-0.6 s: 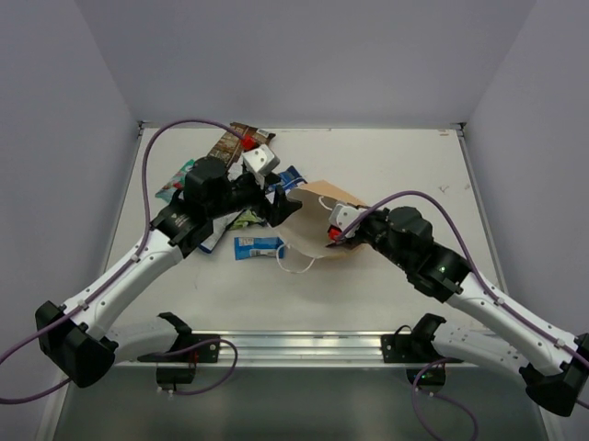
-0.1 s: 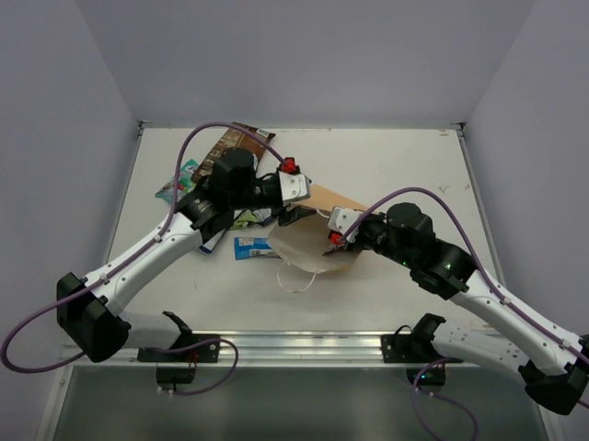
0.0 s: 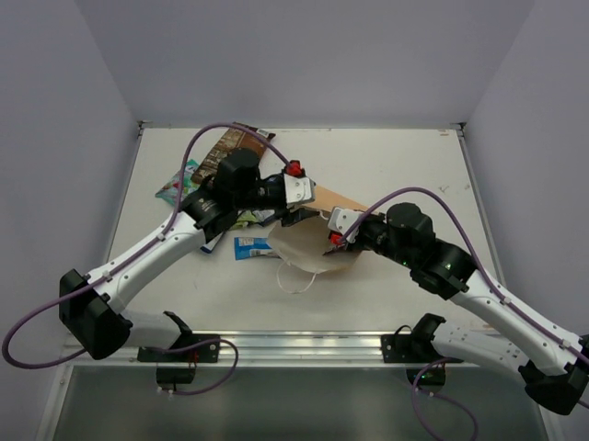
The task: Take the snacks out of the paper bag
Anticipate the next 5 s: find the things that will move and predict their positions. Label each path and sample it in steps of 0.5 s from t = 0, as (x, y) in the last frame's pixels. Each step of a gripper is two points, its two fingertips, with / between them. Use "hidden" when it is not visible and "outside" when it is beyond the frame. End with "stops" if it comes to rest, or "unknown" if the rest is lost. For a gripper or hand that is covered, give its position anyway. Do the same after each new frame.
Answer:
brown paper bag: (318, 230) (320, 231) (327, 227) (338, 217) (346, 219) (354, 233) (364, 240) (367, 240) (367, 240) (363, 238) (355, 233)
purple snack packet: (345, 242) (346, 241) (350, 237) (354, 227) (355, 222) (365, 228) (371, 234) (373, 235) (382, 221) (405, 187) (410, 149)
robot's left gripper: (316, 186)/(319, 213) (324, 201)/(324, 213) (332, 200)/(332, 200) (340, 174)/(340, 174) (351, 191)/(351, 191) (358, 209)/(358, 209) (363, 218)/(363, 218) (363, 220)/(363, 220) (362, 217)/(362, 217) (351, 205)/(351, 205) (335, 209)/(335, 209)
robot's right gripper: (340, 217)/(340, 216) (340, 218)/(340, 217) (349, 227)/(360, 208) (387, 228)/(420, 212) (368, 235)/(387, 227) (358, 242)/(377, 239) (371, 243)/(391, 249) (377, 235)/(383, 238) (383, 223)/(383, 223) (412, 183)/(412, 183) (414, 122)/(414, 122)

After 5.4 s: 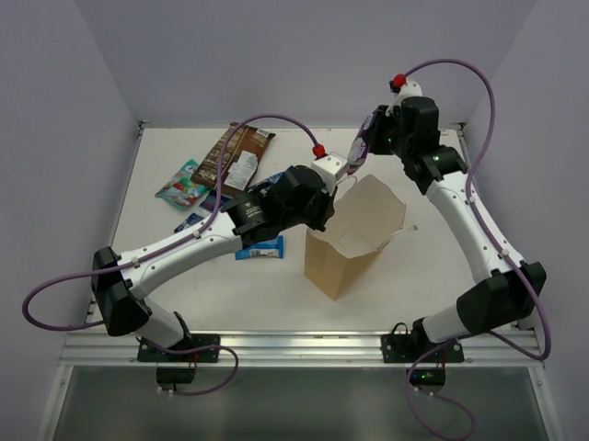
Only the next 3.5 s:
purple snack packet: (363, 145) (356, 190) stops
robot's left gripper: (332, 211)/(333, 212) (315, 201)/(343, 218) (285, 159)/(321, 174) (156, 127)/(207, 127) (69, 157)/(124, 145) (69, 167)/(125, 157) (79, 169)/(134, 161) (85, 168)/(139, 161)
robot's right gripper: (365, 135)/(365, 135) (366, 182)/(376, 184) (406, 148)/(442, 156) (502, 151)/(557, 164) (526, 173)/outside (514, 174)/(578, 181) (482, 182)/(541, 180) (476, 172)/(534, 169)

